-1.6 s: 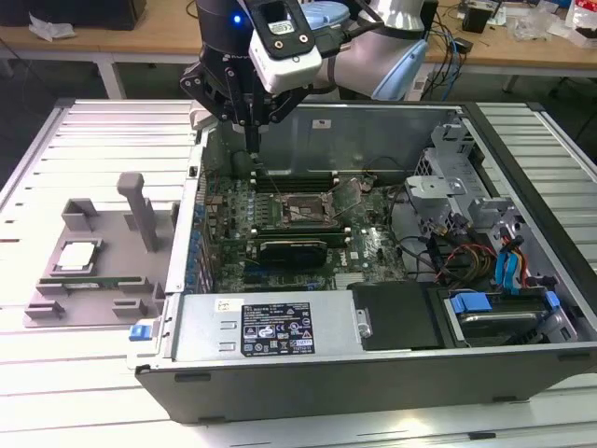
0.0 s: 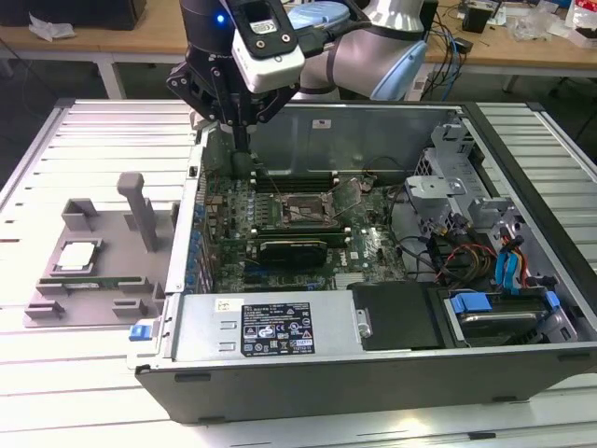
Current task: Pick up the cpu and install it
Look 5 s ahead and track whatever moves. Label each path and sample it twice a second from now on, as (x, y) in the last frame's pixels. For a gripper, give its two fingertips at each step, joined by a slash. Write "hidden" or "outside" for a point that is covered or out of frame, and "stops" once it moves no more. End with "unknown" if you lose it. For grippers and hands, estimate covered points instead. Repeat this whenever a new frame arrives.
gripper: (245, 152)/(244, 152) (241, 152)/(240, 152) (237, 152)/(236, 152) (234, 152)/(233, 152) (229, 152)/(229, 152) (220, 152)/(219, 152) (211, 152)/(210, 152) (200, 153)/(200, 153) (189, 153)/(189, 153) (180, 153)/(179, 153) (171, 153)/(171, 153)

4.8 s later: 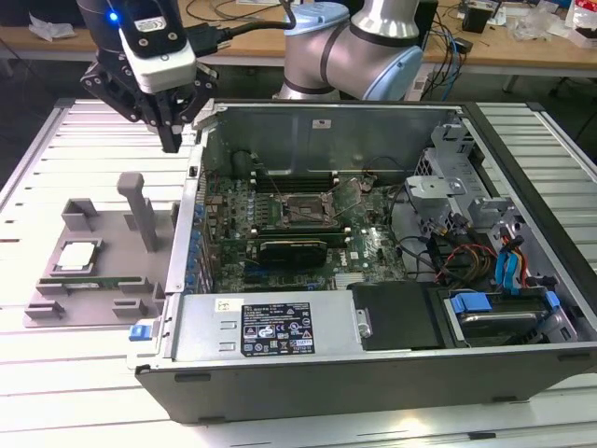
gripper: (175, 153)/(174, 153) (168, 153)/(168, 153) (159, 153)/(158, 153) (151, 153)/(151, 153) (139, 154)/(139, 154) (129, 154)/(129, 154) (119, 154)/(118, 154) (108, 155)/(108, 155) (101, 158)/(101, 158) (93, 163)/(93, 163) (87, 170)/(86, 170)

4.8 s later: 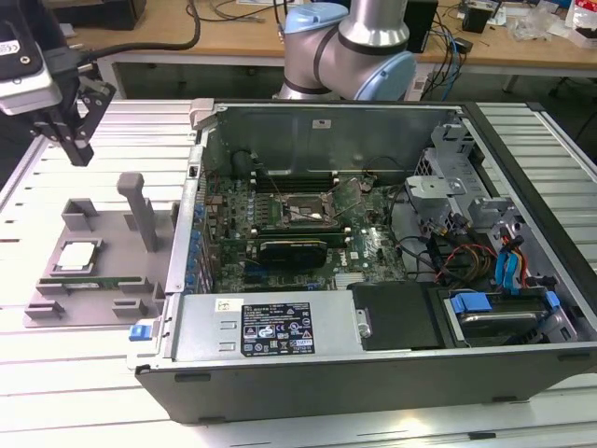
gripper: (89, 167)/(89, 167) (84, 174)/(83, 174) (80, 182)/(79, 182) (81, 189)/(80, 189) (81, 194)/(80, 194) (78, 195)/(78, 195) (78, 195)/(78, 195) (76, 196)/(76, 196) (74, 198)/(74, 198) (72, 200)/(72, 200) (71, 202)/(70, 202)

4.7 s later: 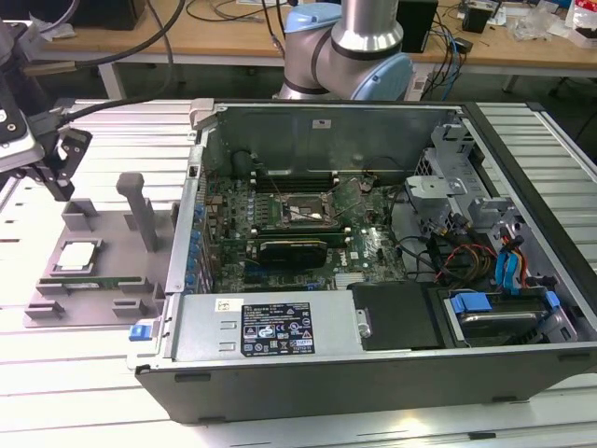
gripper: (72, 201)/(71, 201) (70, 202)/(69, 202) (68, 205)/(67, 205) (66, 208)/(65, 208) (64, 214)/(63, 214) (60, 220)/(60, 220) (62, 228)/(62, 228) (65, 238)/(65, 238) (69, 244)/(68, 244) (70, 245)/(69, 245) (72, 249)/(72, 249)

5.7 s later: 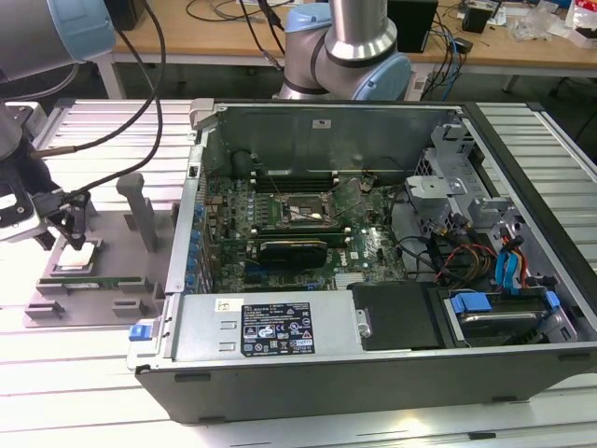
gripper: (82, 248)/(62, 249) (91, 247)/(51, 248) (97, 254)/(58, 255) (100, 257)/(61, 258) stops

